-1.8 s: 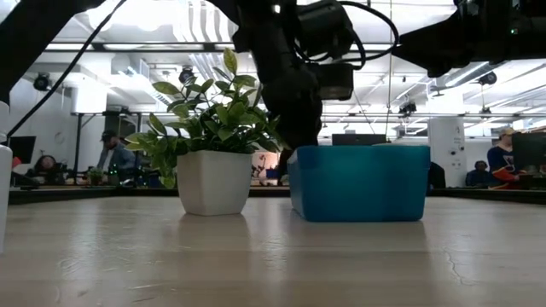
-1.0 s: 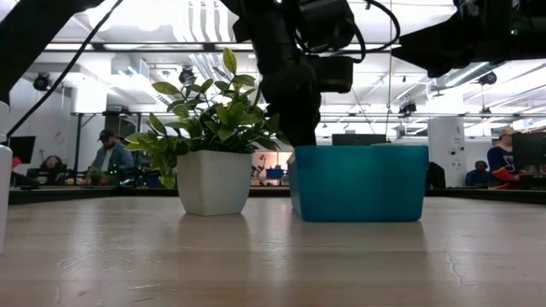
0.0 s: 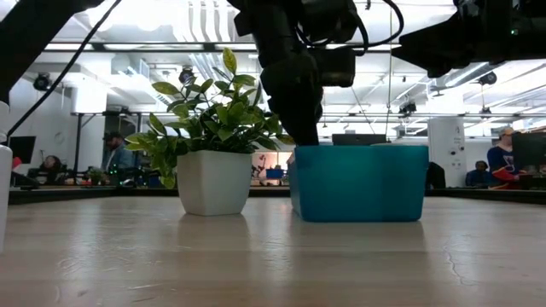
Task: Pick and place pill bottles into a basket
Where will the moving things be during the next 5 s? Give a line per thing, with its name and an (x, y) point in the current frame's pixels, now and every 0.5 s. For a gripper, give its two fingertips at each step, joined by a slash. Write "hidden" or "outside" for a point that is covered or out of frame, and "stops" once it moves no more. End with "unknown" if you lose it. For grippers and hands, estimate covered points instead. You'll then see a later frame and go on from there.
robot's left gripper: (319, 161)/(318, 159) (317, 163)/(315, 160) (314, 120)/(313, 116) (289, 63)/(278, 50) (229, 2)/outside outside outside outside (74, 32)/outside (46, 113)/outside (36, 146)/outside
robot's right gripper: (397, 42)/(391, 52) (397, 42)/(391, 52) (397, 41)/(391, 51) (398, 36)/(391, 46) (402, 35)/(394, 46) (441, 15)/(439, 16) (447, 16)/(447, 16) (447, 15)/(447, 15) (446, 22)/(446, 22) stops

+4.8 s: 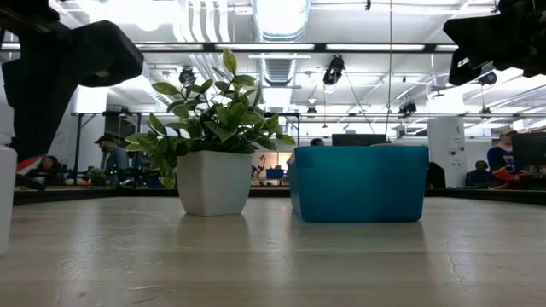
white pill bottle: (3, 179) (2, 177) (5, 158) (15, 125) (145, 88) (234, 85) (287, 82) (319, 99) (336, 130) (331, 144) (322, 159)
robot's left gripper: (35, 146)/outside (17, 147)/outside (0, 141)/outside (57, 100)/outside (171, 74)/(140, 52) (247, 74)/(227, 60) (301, 64)/(289, 58) (324, 92)/(314, 89) (339, 115)/(328, 113) (339, 125)/(329, 124) (325, 148)/(314, 148)

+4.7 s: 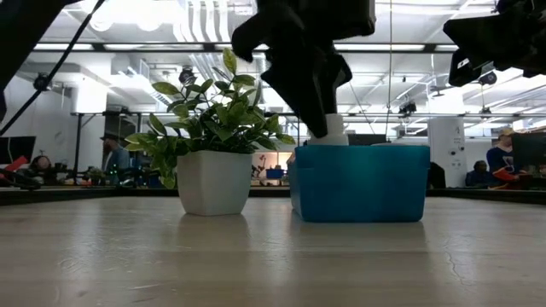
white pill bottle: (328, 150) (317, 165) (316, 170) (315, 175) hidden hidden hidden hidden hidden hidden hidden
robot's left gripper: (334, 133)/(325, 132) (325, 149)/(314, 149) (326, 150)/(313, 150) (321, 152)/(309, 152) (325, 147)/(312, 147) (326, 87)/(315, 80) (295, 31)/(286, 21) (239, 16)/(232, 5) (178, 11)/outside (145, 28)/(133, 15) (137, 57)/(127, 47)
robot's right gripper: (445, 26)/(445, 26) (445, 26)/(445, 26) (445, 27)/(445, 27) (445, 27)/(445, 27) (445, 27)/(445, 27) (445, 26)/(445, 26) (445, 25)/(445, 25) (433, 53)/(433, 53) (431, 56)/(431, 56) (431, 64)/(431, 64) (431, 70)/(431, 70)

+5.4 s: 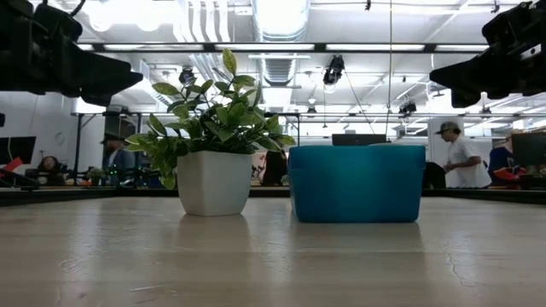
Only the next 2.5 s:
robot's left gripper: (138, 82)/(127, 74) (127, 78)/(126, 78) (131, 87)/(130, 87) (133, 91)/(133, 91) stops

